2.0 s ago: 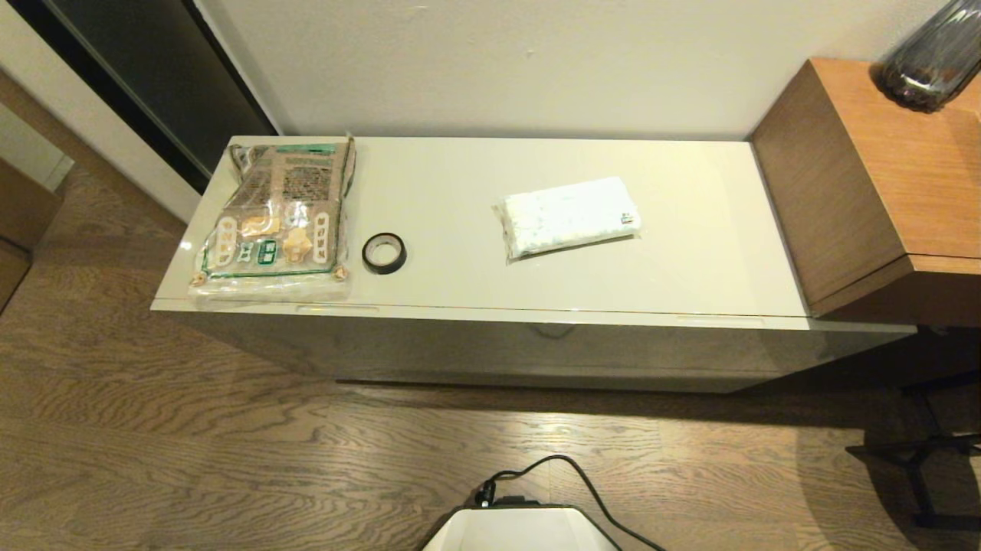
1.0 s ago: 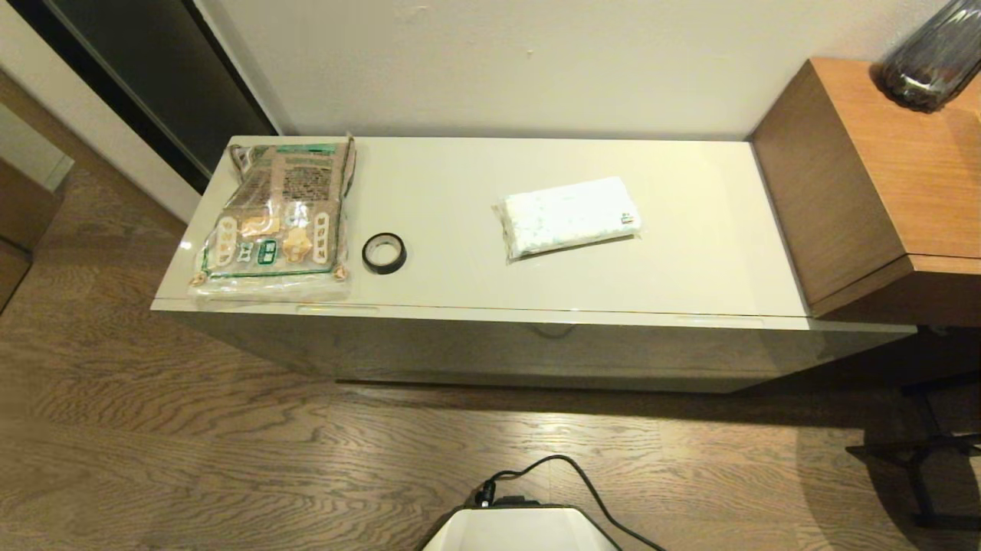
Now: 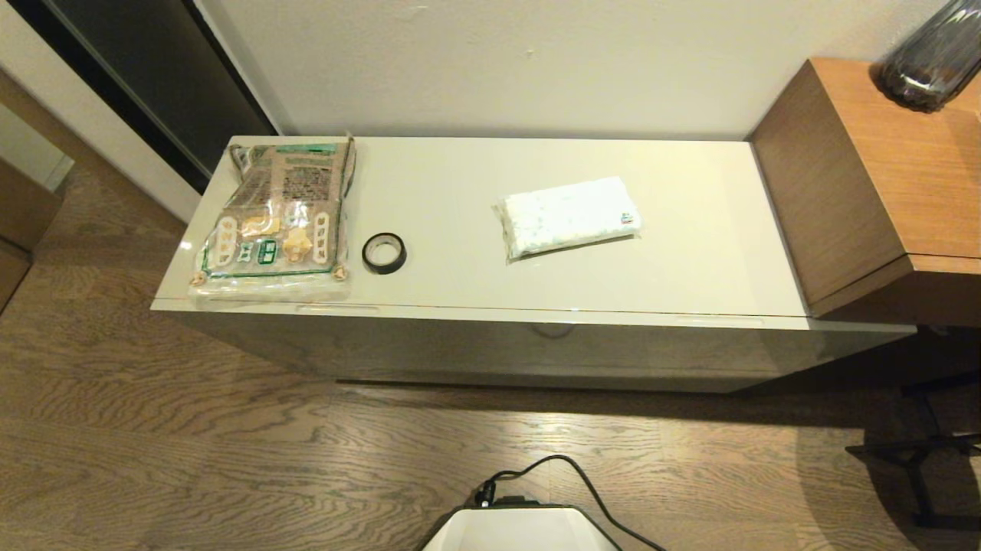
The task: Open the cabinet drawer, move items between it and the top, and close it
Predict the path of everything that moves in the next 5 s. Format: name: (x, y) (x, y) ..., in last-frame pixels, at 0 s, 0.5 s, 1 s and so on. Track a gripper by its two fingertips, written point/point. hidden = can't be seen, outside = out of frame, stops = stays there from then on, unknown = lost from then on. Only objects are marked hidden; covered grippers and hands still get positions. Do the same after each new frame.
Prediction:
cabinet drawer: (515, 294) (515, 294) (515, 294) (515, 294) (515, 294) (515, 294) (515, 294) (515, 298) (515, 331) (514, 377) (513, 429)
robot's right gripper: outside outside (785, 243)/(788, 244) (745, 307)/(747, 308) (727, 319)/(729, 320) (720, 313)/(722, 314) (712, 317)/(714, 318) (712, 342)/(714, 343) (730, 388)/(732, 389) (788, 423)/(791, 424) (759, 322)/(762, 323)

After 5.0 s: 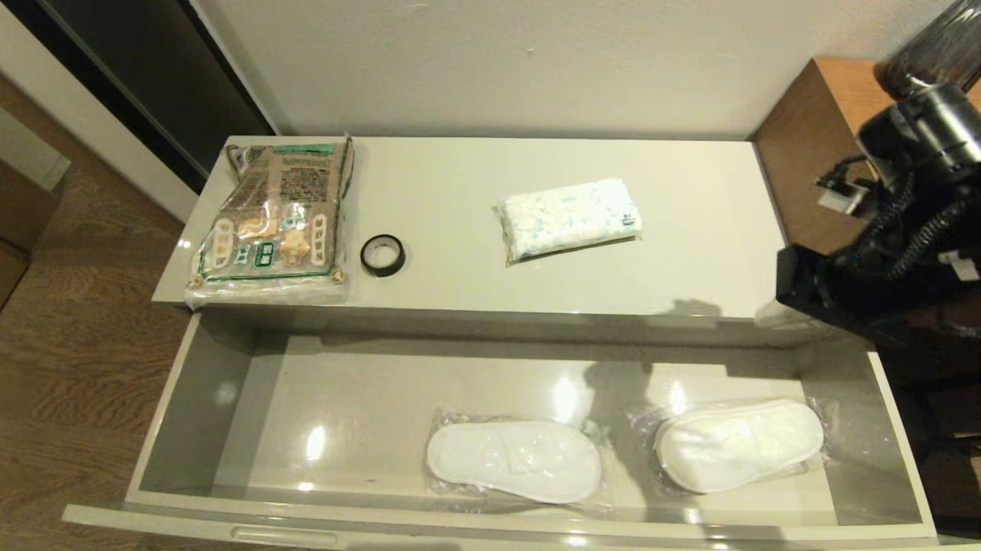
white tissue pack: (570, 217) (570, 217) (570, 217) (569, 217) (572, 225) (588, 248) (608, 257) (613, 260) (638, 276) (685, 302) (749, 365)
robot's right gripper: (759, 322)/(762, 323) (639, 255)/(651, 256) (593, 210)/(645, 211) (585, 193)/(649, 199) (573, 232)/(633, 237) (608, 277)/(672, 278) (621, 284)/(682, 297) (627, 293)/(673, 305) (653, 295)/(690, 304) (709, 301)/(738, 308) (802, 367)/(839, 373)

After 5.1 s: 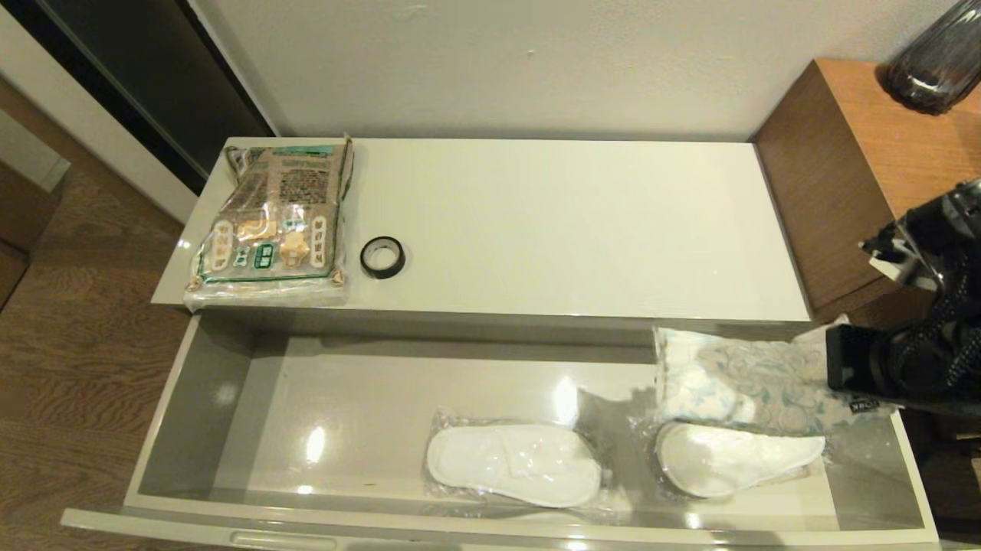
white tissue pack: (759, 376) (724, 417) (680, 404) (676, 405) (662, 408) (651, 404) stops
robot's right gripper: (811, 382)/(848, 388) (772, 428)/(805, 434) (713, 408)/(740, 413) (709, 404)/(734, 408) (686, 410)/(729, 417) (686, 402)/(752, 413) (795, 375)/(860, 385) (931, 252)/(934, 253) outside outside outside

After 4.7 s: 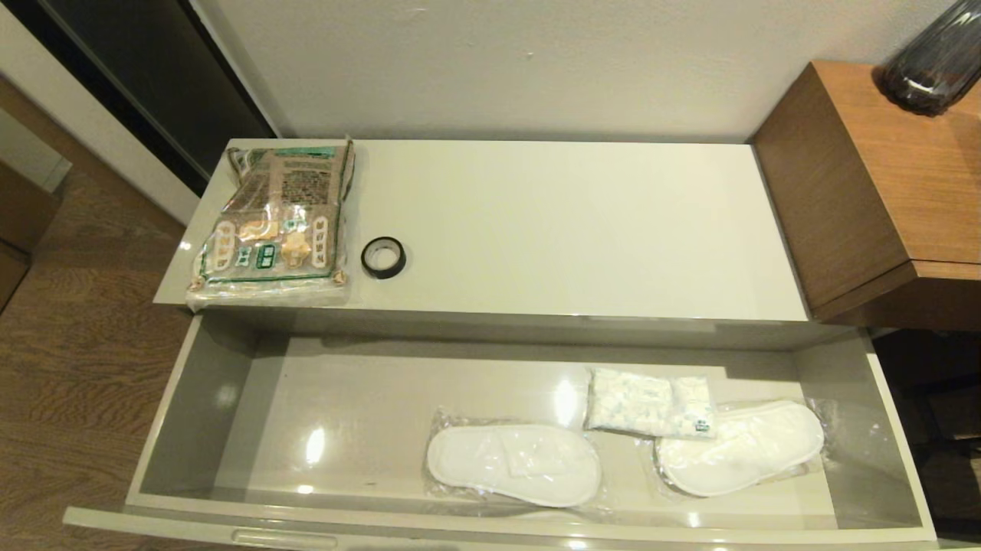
black tape roll: (383, 254) (383, 254) (383, 254) (383, 254) (383, 254) (383, 254) (383, 254) (383, 254) (383, 255) (383, 257) (359, 300)
robot's left gripper: outside outside outside outside (59, 467)/(63, 466) (262, 320)/(265, 319) (337, 254)/(339, 254) (341, 233)/(384, 234) (349, 241)/(407, 245) (351, 243)/(405, 247) (358, 245)/(398, 248)

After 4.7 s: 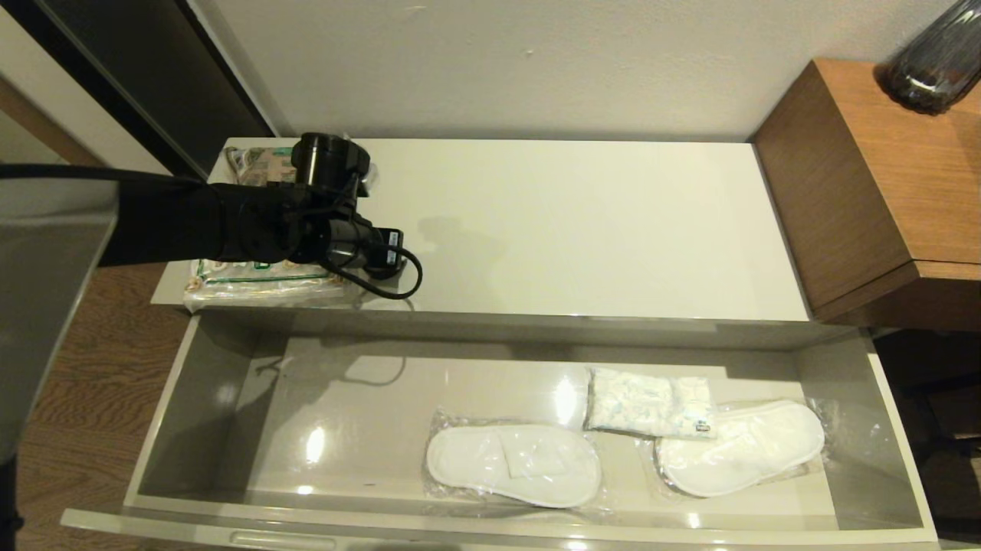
black tape roll: (383, 257) (346, 322) (310, 386) (283, 435) (295, 424) (308, 412) (313, 412) stops
robot's left gripper: (357, 246)/(399, 249) (353, 238)/(394, 241) (303, 316)/(352, 320) (243, 437)/(297, 433) (247, 421)/(295, 410) (264, 413)/(308, 402) (276, 413)/(316, 401) (267, 414)/(321, 398) (238, 400)/(308, 380) (192, 335)/(242, 330) (231, 302)/(234, 303)

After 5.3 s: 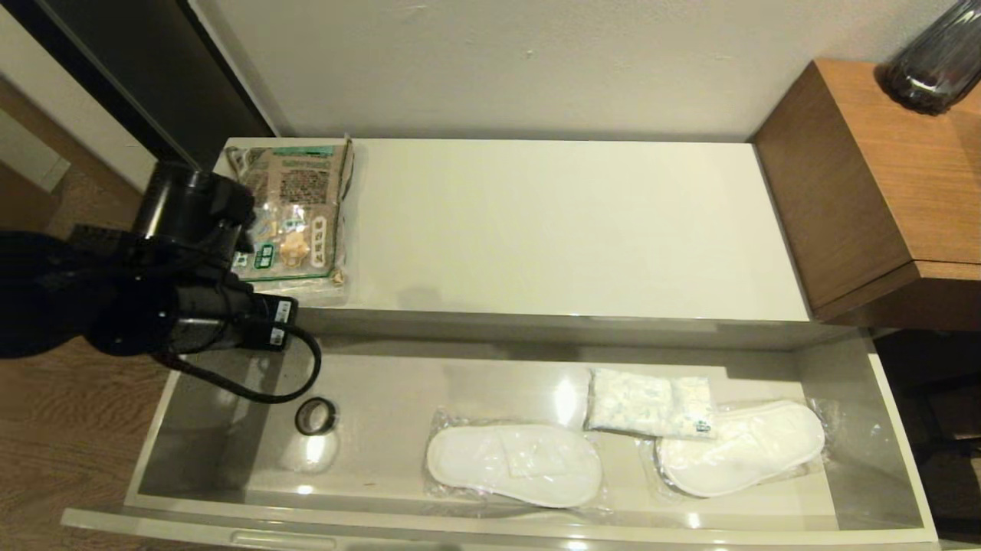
robot's left gripper: (255, 319)/(259, 320) (288, 280)/(327, 288) (295, 233)/(355, 254) (294, 221)/(357, 251) (273, 229)/(335, 256) (248, 238)/(311, 263) (251, 260)/(313, 280) (251, 289)/(313, 304) (257, 308)/(318, 320) (269, 314)/(312, 323) (289, 313)/(320, 319)

